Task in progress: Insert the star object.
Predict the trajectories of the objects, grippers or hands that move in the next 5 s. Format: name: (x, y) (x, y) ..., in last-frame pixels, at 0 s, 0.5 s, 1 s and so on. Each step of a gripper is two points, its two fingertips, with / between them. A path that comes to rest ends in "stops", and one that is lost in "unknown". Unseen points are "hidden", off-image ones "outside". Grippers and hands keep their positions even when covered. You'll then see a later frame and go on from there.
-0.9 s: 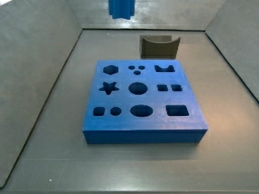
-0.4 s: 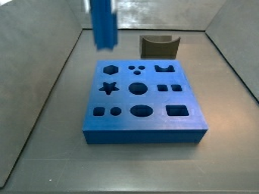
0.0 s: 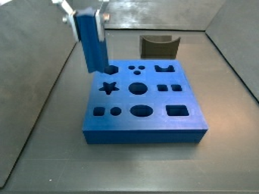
blue star peg: (92, 41) (89, 54) (93, 60) (105, 66) (106, 68) (103, 69) (103, 70) (105, 70) (103, 72) (102, 75) (104, 78)
blue board with shaped holes: (143, 101) (143, 101) (143, 101) (143, 101) (143, 101) (143, 101) (143, 101) (143, 101) (141, 101) stops
gripper: (101, 38)/(79, 38) (98, 53)/(77, 53) (101, 59)/(81, 59) (113, 66)/(94, 65) (116, 68)/(97, 67) (107, 69)/(90, 66) (107, 70)/(92, 67) (107, 70)/(93, 65) (105, 74)/(92, 68) (104, 78)/(92, 72) (106, 83)/(93, 76)

